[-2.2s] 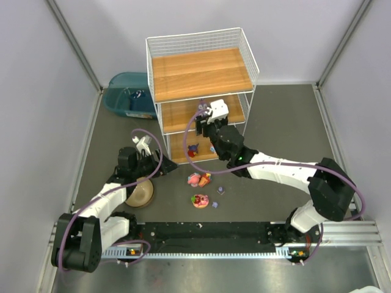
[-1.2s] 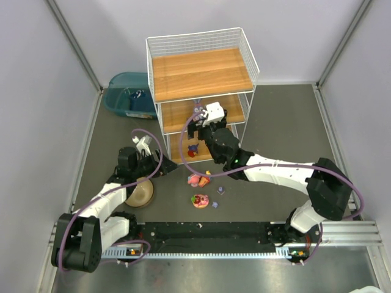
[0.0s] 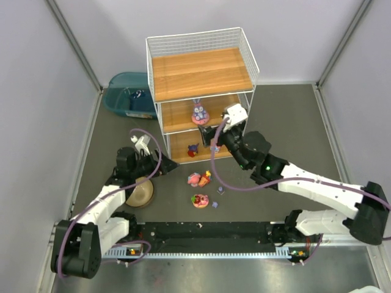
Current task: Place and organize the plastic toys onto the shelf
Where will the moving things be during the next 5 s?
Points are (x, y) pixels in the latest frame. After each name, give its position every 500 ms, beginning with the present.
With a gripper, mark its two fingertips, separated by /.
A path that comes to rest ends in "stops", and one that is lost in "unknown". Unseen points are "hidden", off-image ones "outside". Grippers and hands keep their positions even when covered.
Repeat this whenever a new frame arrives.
right gripper: (199, 127)/(222, 126) (214, 167)/(228, 158) (216, 184)/(228, 187) (217, 192)/(225, 187) (218, 194)/(223, 183) (219, 183)/(229, 173) (227, 175)/(237, 172) (236, 175)/(243, 184) (227, 181)/(235, 189) (219, 186)/(226, 196) (216, 187)/(221, 200)

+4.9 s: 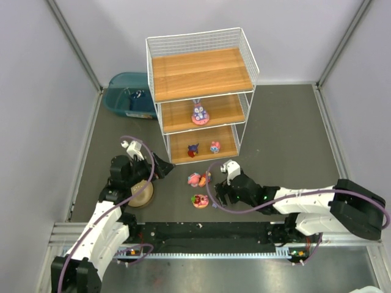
right gripper: (216, 187)/(222, 201) (217, 186)/(221, 198) (217, 188)/(221, 195) (217, 187)/(221, 193) (218, 177)/(222, 182) (218, 126)/(224, 129) (218, 95)/(225, 98) (221, 82)/(228, 85) (227, 76)/(234, 78) stops

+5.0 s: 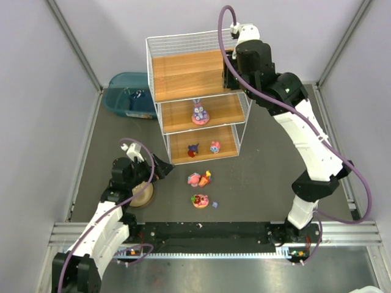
left gripper: (174, 165)/(172, 168) (174, 166)/(172, 168) (174, 166)/(172, 168) (174, 167)/(171, 169) (173, 168)/(170, 170) (173, 170)/(171, 172) (175, 173)/(172, 176) (175, 175)/(173, 177) stops
right gripper: (224, 76)/(234, 78) (218, 77)/(238, 77) (221, 75)/(243, 67) (220, 113)/(236, 107) (211, 179)/(222, 186) (211, 198)/(219, 206) (207, 200)/(217, 208) (204, 201)/(217, 208) (205, 202)/(218, 208) (206, 204)/(219, 205) (206, 206)/(220, 202)

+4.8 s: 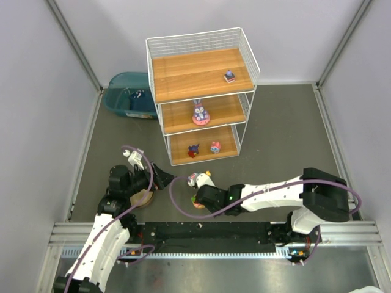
tiny lavender figurine: hidden hidden hidden hidden hidden hidden hidden (200, 153) (189, 87) hidden hidden
right gripper: (207, 206)/(219, 203) (205, 204)/(220, 200) (203, 202)/(221, 197) (205, 202)/(224, 197) (210, 205)/(222, 203) (211, 206)/(219, 205) (209, 201)/(217, 200) (197, 157)/(205, 153) (184, 89)/(191, 85) (171, 83)/(178, 81) (169, 78)/(177, 77)

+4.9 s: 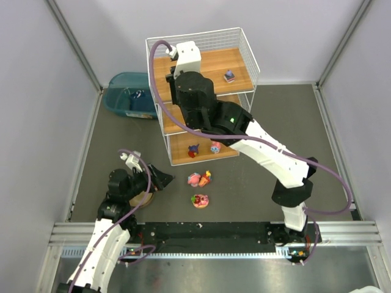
right gripper: (169, 78)/(177, 76) (169, 81)/(177, 80) (167, 79)/(180, 78) (166, 74)/(186, 73) (171, 69)/(192, 68) (198, 69)/(218, 60) (209, 138)/(227, 129) (204, 169)/(218, 152) (200, 201)/(210, 176) (201, 208)/(209, 182) (190, 192)/(190, 173)

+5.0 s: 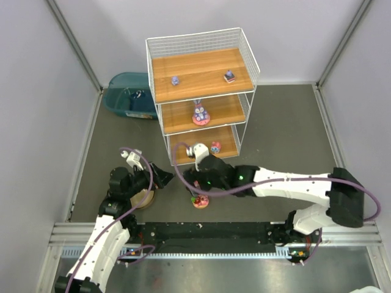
pink strawberry donut toy: (200, 201) (200, 201) (200, 202) (205, 206) (214, 212) hidden hidden hidden hidden (216, 209) hidden
right gripper: (189, 191)/(189, 172) (186, 192)/(191, 173) (187, 195)/(194, 177) (194, 200)/(200, 182) (203, 209)/(206, 189) (205, 217)/(206, 196) (207, 222)/(208, 200) (215, 221)/(209, 201) (205, 207)/(223, 188) (201, 198)/(230, 185) (201, 196)/(232, 191)

